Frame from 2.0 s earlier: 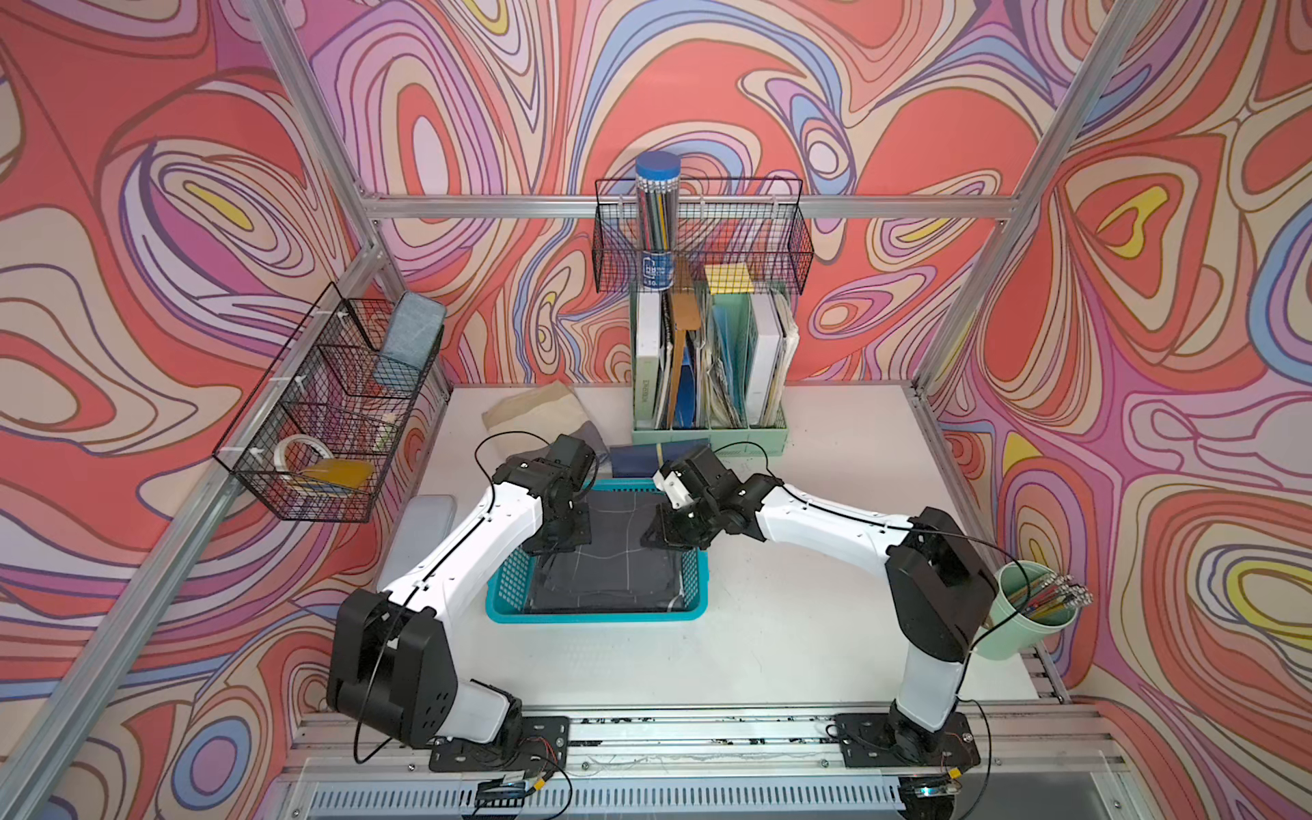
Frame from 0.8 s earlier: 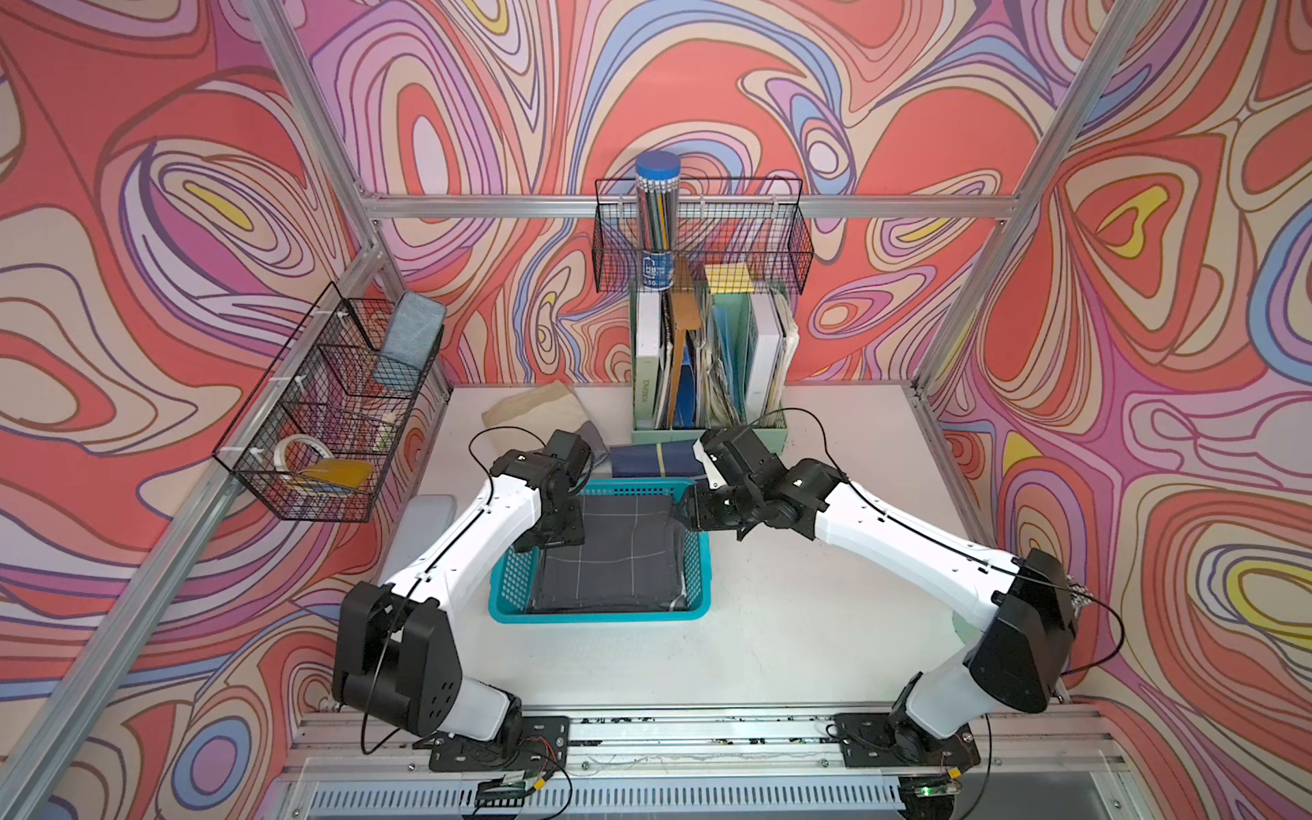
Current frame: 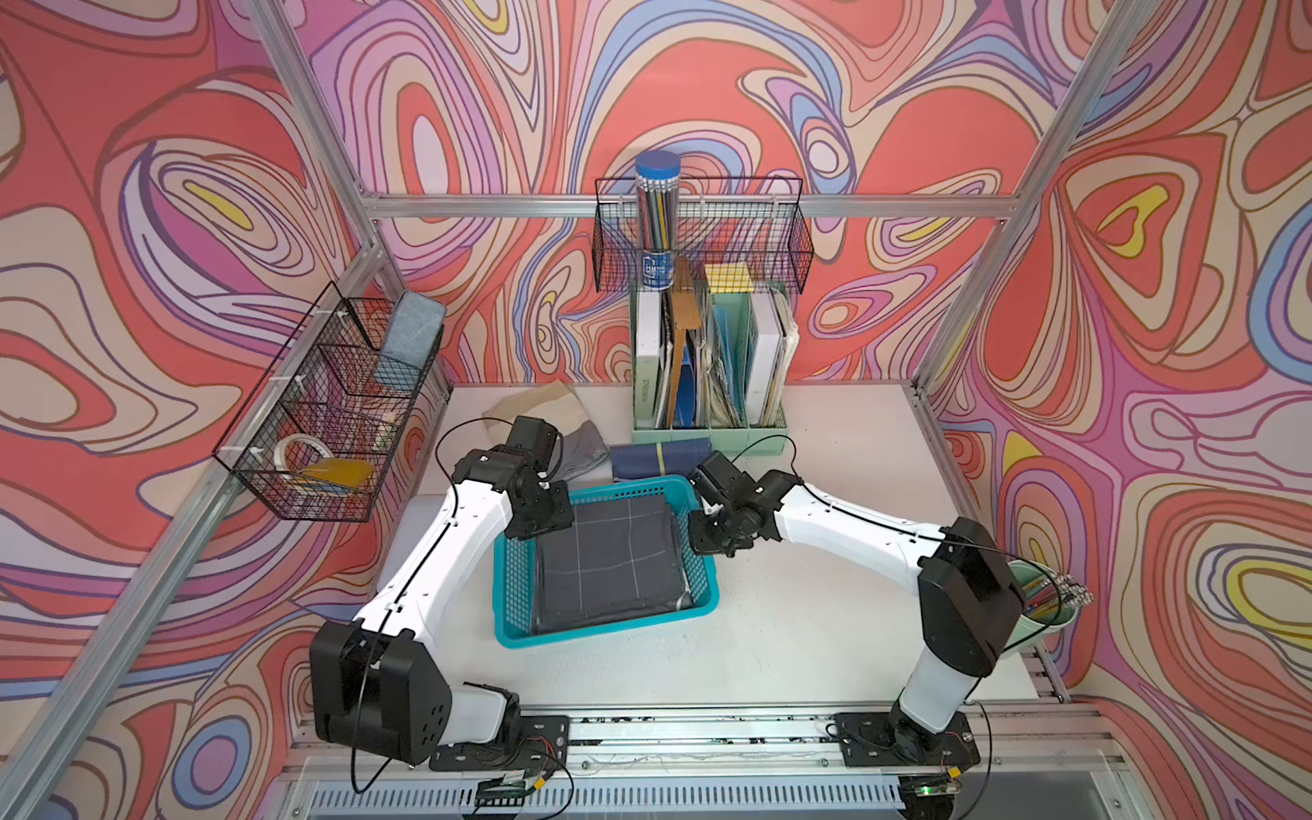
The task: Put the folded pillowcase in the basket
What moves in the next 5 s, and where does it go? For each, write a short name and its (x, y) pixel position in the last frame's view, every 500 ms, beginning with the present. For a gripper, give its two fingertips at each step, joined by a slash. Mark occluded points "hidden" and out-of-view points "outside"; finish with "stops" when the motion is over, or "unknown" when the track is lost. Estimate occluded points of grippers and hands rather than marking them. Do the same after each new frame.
teal plastic basket: (605, 560) (683, 540) (740, 519) (772, 513) (804, 520) stops
dark grey checked pillowcase: (609, 562) (684, 544) (738, 523) (765, 516) (791, 523) stops
navy pillowcase with yellow stripe: (660, 459) (661, 459) (663, 461) (664, 463) (664, 463) (667, 467) (668, 467) (658, 490) (645, 517) (636, 525) (621, 567)
robot's left gripper: (543, 526)/(564, 520) (549, 522)/(571, 515) (589, 526)/(609, 520) (635, 518)/(653, 513) (684, 528)/(702, 527) (656, 489)/(657, 489) (654, 486)/(655, 486) (622, 526)/(622, 526) (582, 568)/(582, 568) (557, 552)/(557, 551) (543, 546)/(543, 546)
robot's right gripper: (696, 546)/(701, 546) (789, 545)/(796, 546) (836, 525)/(845, 525) (868, 519)/(896, 520) (875, 501)/(904, 505) (877, 486)/(877, 486) (857, 485)/(857, 485) (843, 479)/(843, 479) (745, 490)/(745, 490) (646, 519)/(646, 519) (630, 588)/(630, 588)

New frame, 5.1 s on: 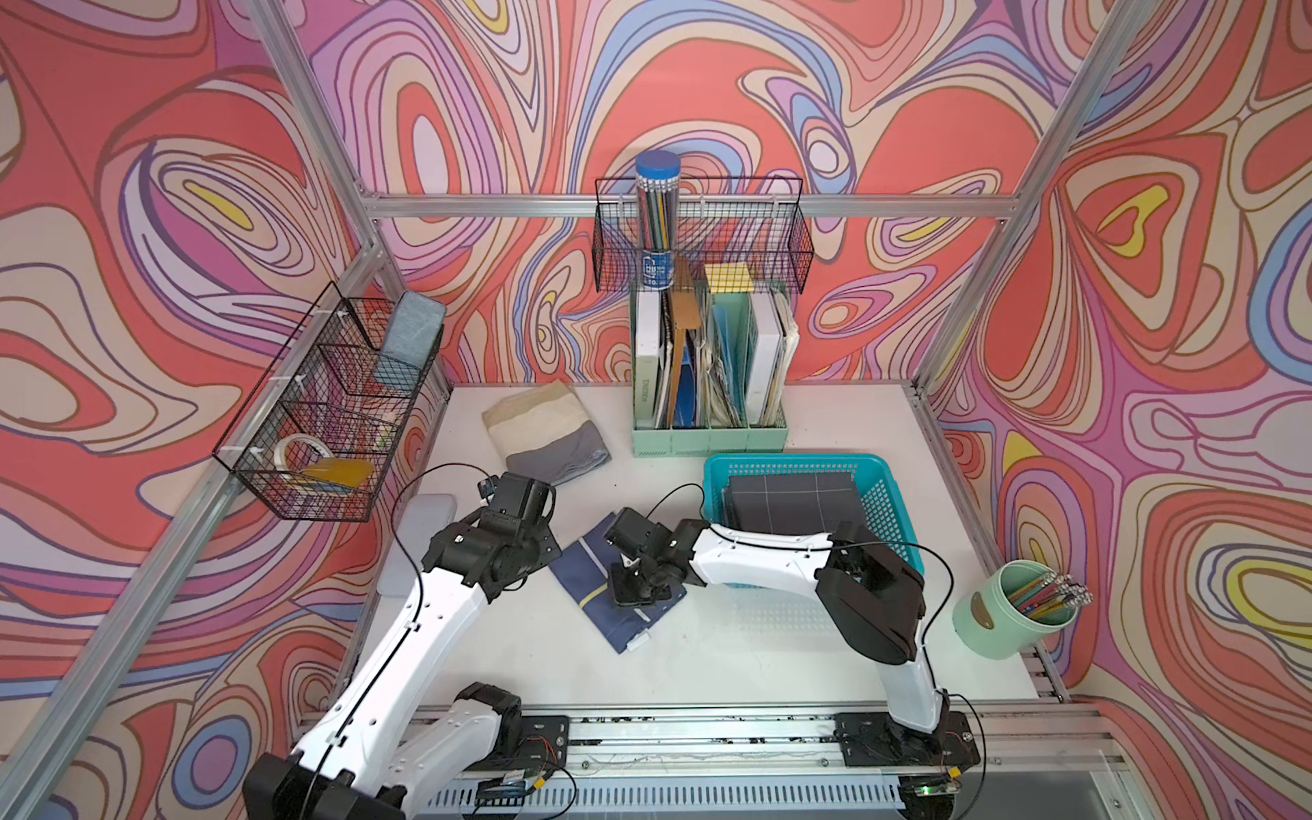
navy pillowcase with yellow stripe: (617, 582) (619, 586) (635, 558) (648, 554) (655, 552) (646, 551) (640, 553) (634, 556) (622, 565) (614, 570) (609, 570)
robot's left gripper: (533, 550)/(533, 550) (560, 583)/(560, 583) (569, 577)/(570, 577) (604, 579)/(605, 579) (619, 579)/(619, 579) (609, 565)/(609, 565) (568, 526)/(568, 526) (544, 515)/(544, 515) (535, 522)/(536, 522) (533, 529)/(533, 529) (545, 549)/(547, 548)
robot's right gripper: (615, 600)/(615, 600) (593, 531)/(593, 531) (618, 527)/(618, 527) (663, 551)/(663, 551) (685, 500)/(685, 500) (713, 475)/(713, 475) (665, 513)/(665, 513) (669, 591)/(669, 591) (616, 607)/(616, 607) (585, 563)/(586, 562) (651, 573)/(651, 573)

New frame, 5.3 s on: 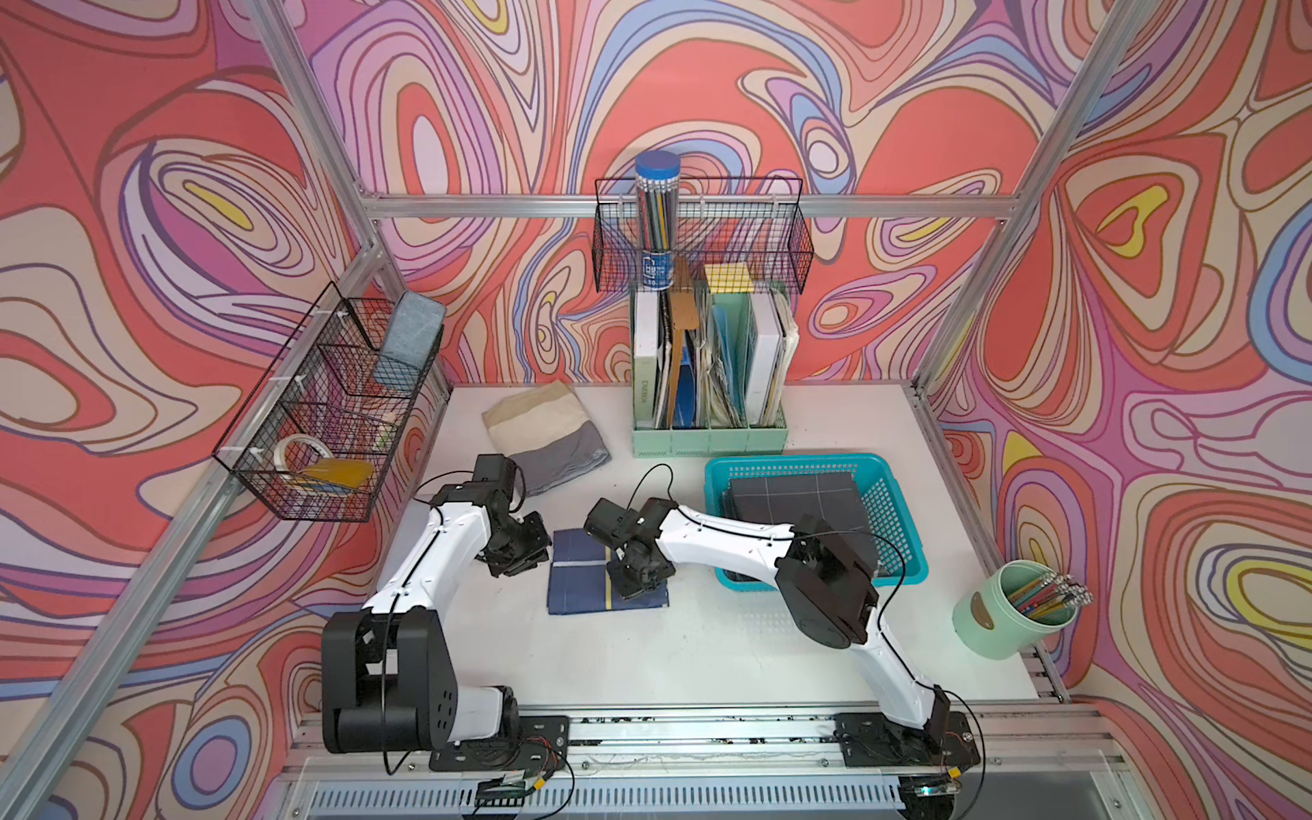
navy pillowcase with yellow stripe: (607, 570) (607, 570) (607, 570) (606, 570) (603, 570) (608, 560) (638, 525) (744, 498) (784, 506) (807, 512) (805, 514)
robot's left gripper: (536, 564)/(547, 558) (530, 574)/(548, 564) (532, 576)/(553, 565) (543, 583)/(562, 577) (554, 585)/(561, 583) (559, 581)/(560, 581) (584, 521)/(585, 521) (705, 492)/(706, 492) (765, 511)/(766, 511) (765, 519)/(769, 519) (747, 516)/(790, 513)
robot's right gripper: (635, 590)/(635, 590) (643, 563)/(659, 557) (647, 568)/(674, 562) (635, 575)/(659, 574) (643, 577)/(648, 577) (645, 577)/(645, 577) (662, 535)/(662, 535) (785, 511)/(785, 511) (851, 509)/(851, 509) (841, 513)/(855, 518) (841, 496)/(863, 502)

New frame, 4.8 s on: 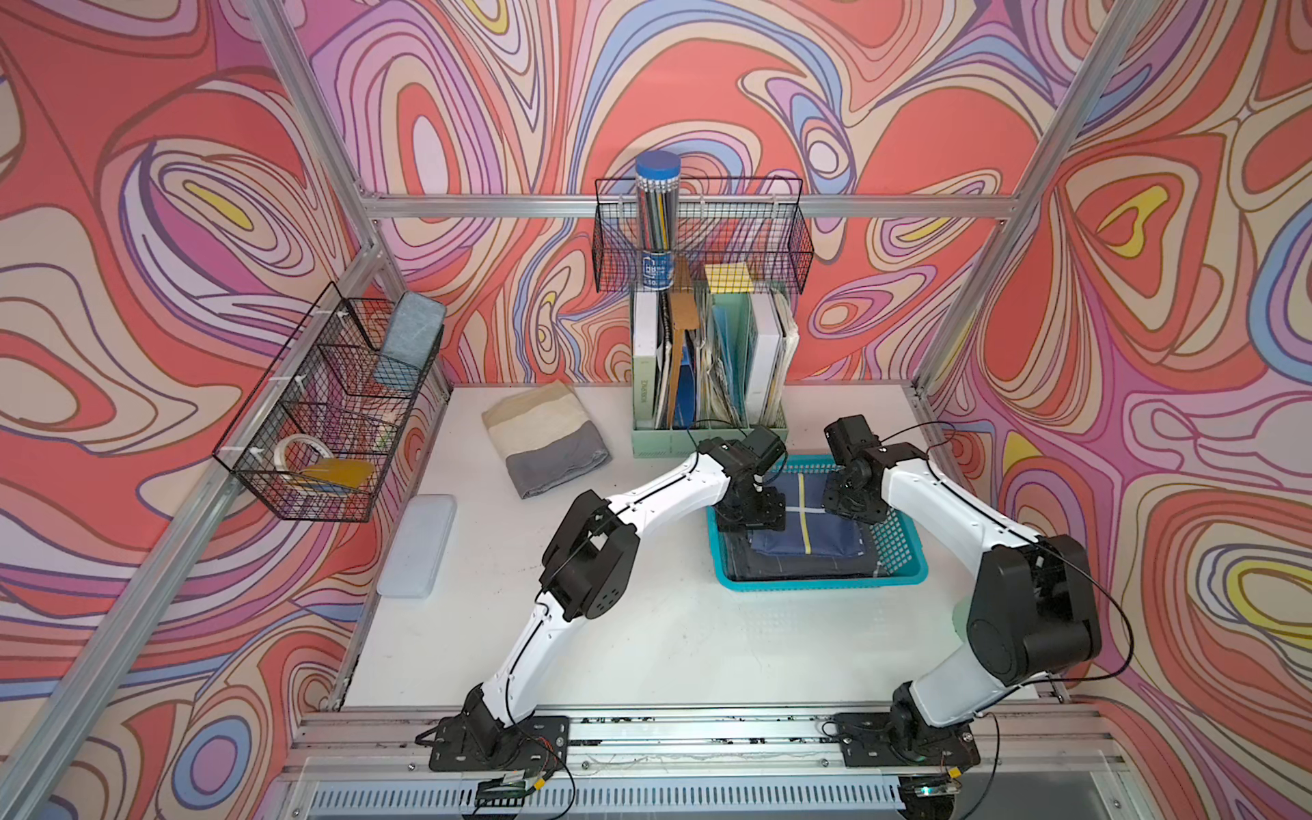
beige and grey pillowcase: (545, 437) (545, 437) (545, 437) (553, 450) (582, 513) (578, 570) (600, 571) (623, 568) (631, 557) stops
robot's left gripper: (745, 530)/(782, 528) (697, 468)/(728, 464) (601, 423)/(601, 423) (572, 450)/(572, 450) (601, 563)/(602, 563) (556, 549)/(557, 549) (556, 604)/(556, 604) (574, 603)/(574, 603) (584, 574)/(585, 574) (566, 565)/(566, 565) (558, 537)/(558, 537)
robot's right gripper: (838, 506)/(858, 511) (837, 468)/(855, 475) (818, 463)/(818, 463) (805, 468)/(805, 468) (793, 456)/(793, 456) (651, 508)/(651, 508) (594, 526)/(594, 526) (649, 534)/(649, 534) (646, 549)/(646, 549) (687, 527)/(687, 527) (701, 526)/(701, 526)

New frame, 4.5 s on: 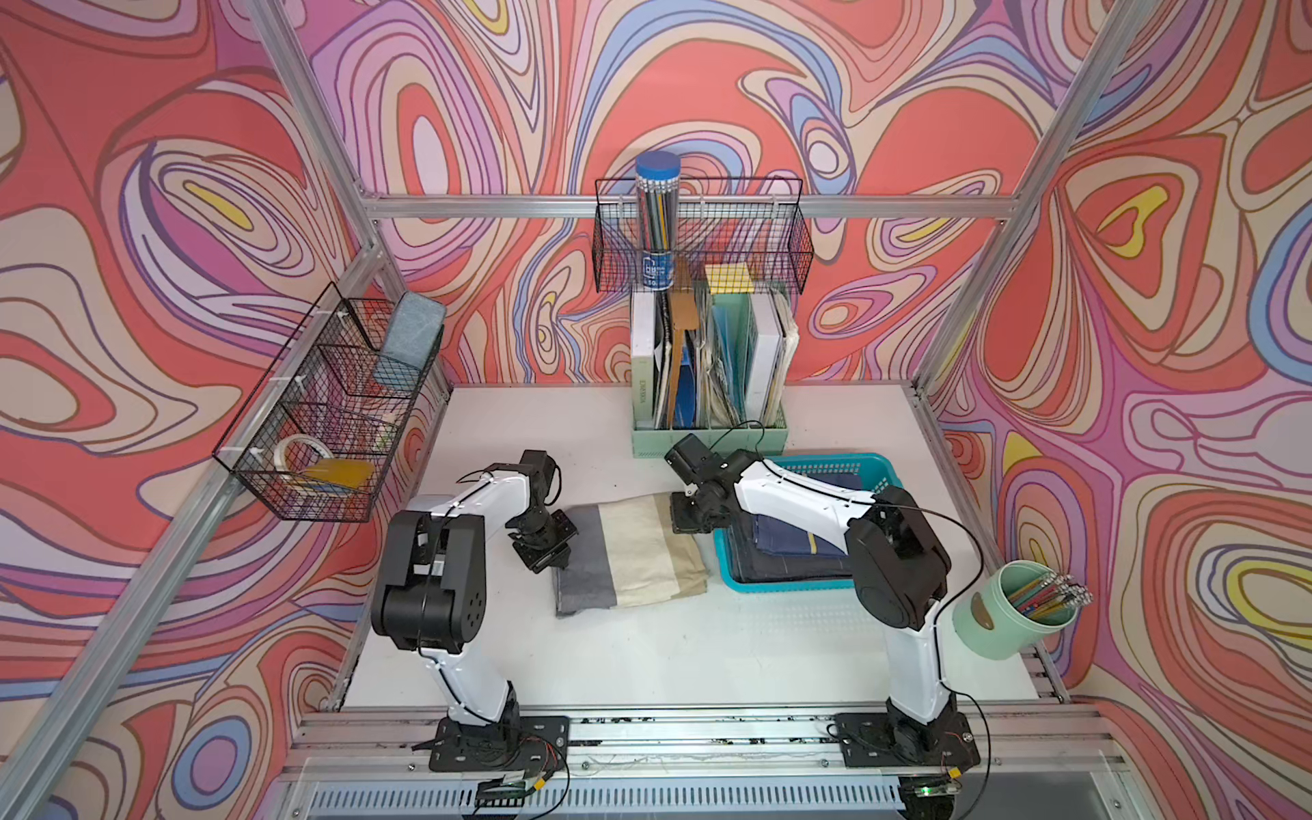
teal plastic basket: (816, 521) (827, 521) (832, 521) (832, 521) (832, 521) (832, 521) (832, 521) (832, 521) (832, 521) (842, 522) (848, 524)
dark grey checked pillowcase: (804, 527) (813, 527) (818, 527) (818, 527) (818, 527) (818, 527) (818, 527) (818, 527) (818, 527) (826, 528) (831, 530)
navy pillowcase with yellow stripe: (808, 512) (819, 512) (824, 512) (824, 512) (824, 512) (824, 512) (824, 512) (824, 512) (824, 512) (830, 512) (835, 514)
beige and grey pillowcase: (629, 553) (625, 552) (623, 551) (620, 552) (603, 556) (599, 558) (600, 559) (603, 561) (615, 560) (630, 560) (633, 563)
robot's left gripper: (565, 565)/(566, 565) (557, 541)/(558, 541) (548, 524)/(548, 524) (572, 558)/(572, 558) (550, 537)/(550, 537) (523, 544)/(546, 537) (518, 564)/(541, 559) (521, 568)/(543, 564) (540, 581)/(564, 573) (562, 580)/(584, 573) (560, 585)/(580, 578)
robot's right gripper: (686, 526)/(686, 526) (702, 526)/(702, 526) (687, 538)/(687, 538) (661, 569)/(661, 569) (650, 564)/(657, 563) (658, 567)/(685, 562) (650, 569)/(675, 568) (647, 571)/(668, 570) (666, 566)/(686, 566) (678, 548)/(701, 547) (684, 567)/(710, 566)

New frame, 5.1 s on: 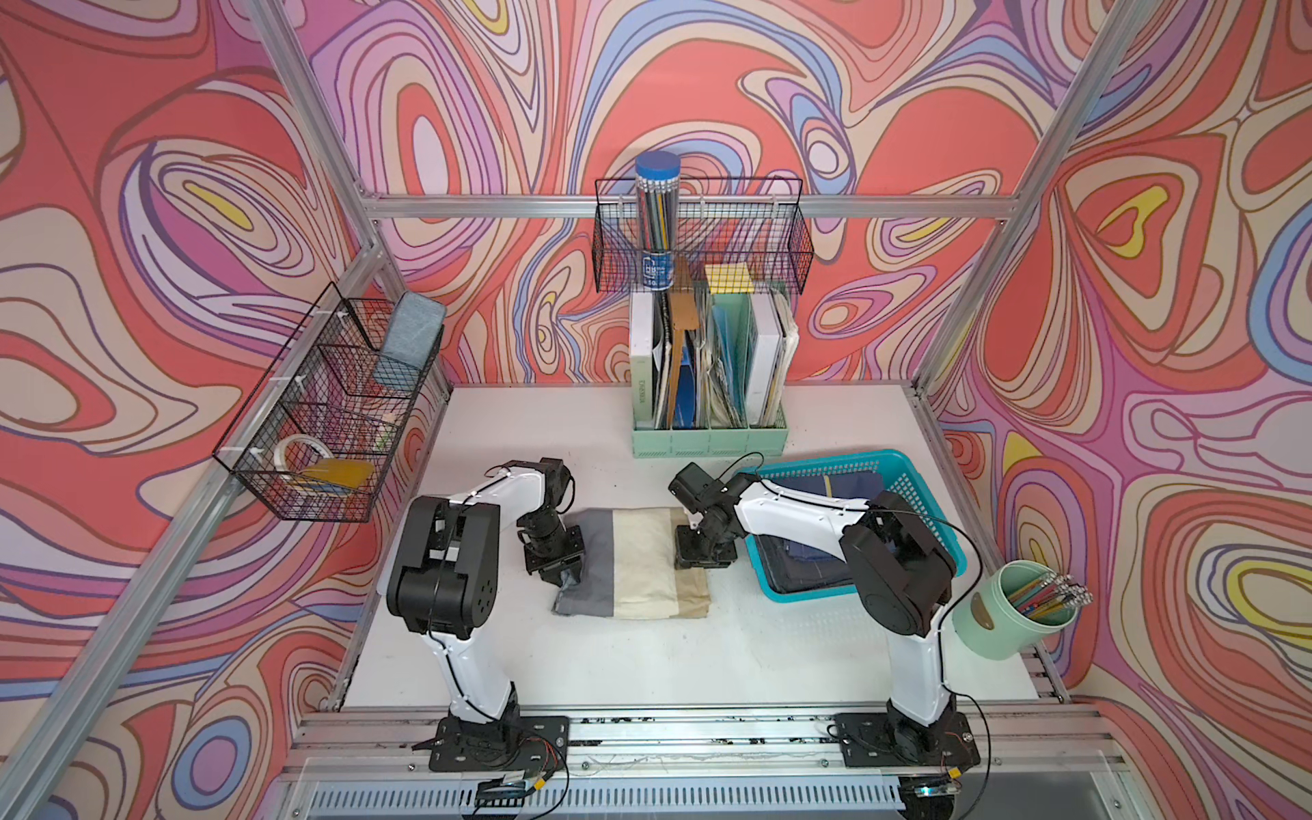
beige and grey pillowcase: (633, 564) (634, 553) (659, 513) (748, 486) (840, 506) (851, 508) (843, 517) (845, 517) (847, 517) (847, 517) (828, 517)
robot's left gripper: (566, 586)/(579, 581) (577, 582)/(579, 582) (594, 520)/(596, 520) (703, 491)/(705, 491) (790, 506)/(792, 506) (803, 524)/(805, 524) (782, 538)/(785, 538) (785, 540)/(788, 539) (757, 533)/(806, 528) (733, 520)/(784, 520) (720, 537)/(755, 538)
robot's right gripper: (679, 567)/(699, 567) (680, 568)/(681, 568) (691, 514)/(692, 514) (806, 485)/(807, 485) (894, 512)/(895, 512) (897, 499)/(898, 499) (892, 511)/(892, 511) (888, 506)/(899, 509) (893, 490)/(917, 497) (906, 466)/(931, 475) (909, 463)/(930, 471)

